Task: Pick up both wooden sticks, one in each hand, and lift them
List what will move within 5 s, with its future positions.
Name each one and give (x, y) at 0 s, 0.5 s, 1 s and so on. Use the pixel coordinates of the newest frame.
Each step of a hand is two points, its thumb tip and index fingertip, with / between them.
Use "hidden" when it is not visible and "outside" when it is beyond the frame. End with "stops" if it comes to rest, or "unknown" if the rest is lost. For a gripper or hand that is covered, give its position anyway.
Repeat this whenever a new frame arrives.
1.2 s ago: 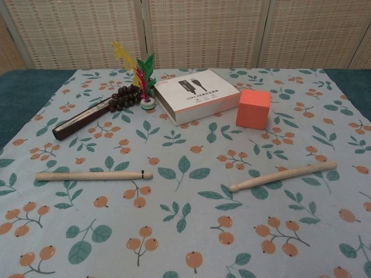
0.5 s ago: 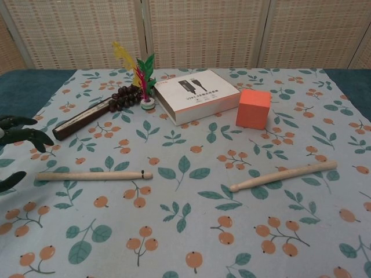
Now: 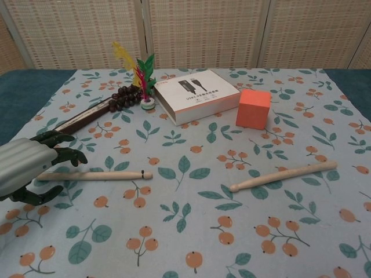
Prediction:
wooden drumstick with black band: (94, 176) (94, 176) (93, 178) (92, 176) (85, 161) (69, 149) (57, 142) (57, 146) (61, 149) (70, 135) (107, 111)
plain wooden drumstick: (284, 175) (284, 175) (284, 175) (284, 175) (284, 175) (284, 175) (284, 176) (286, 177) (286, 173) (271, 157) (217, 132)
left robot hand: (62, 188)/(86, 162) (64, 185)/(78, 171) (67, 183)/(76, 174) (66, 182)/(74, 173) (58, 172)/(66, 161) (42, 161)/(51, 149) (31, 154)/(40, 143) (32, 158)/(41, 147) (35, 161)/(44, 151) (43, 149)/(51, 138) (79, 127)/(86, 115)
right robot hand: outside outside outside outside outside outside (303, 181)/(285, 160) (304, 179)/(302, 169) (305, 179)/(309, 169) (297, 169)/(296, 157) (242, 151)/(243, 138)

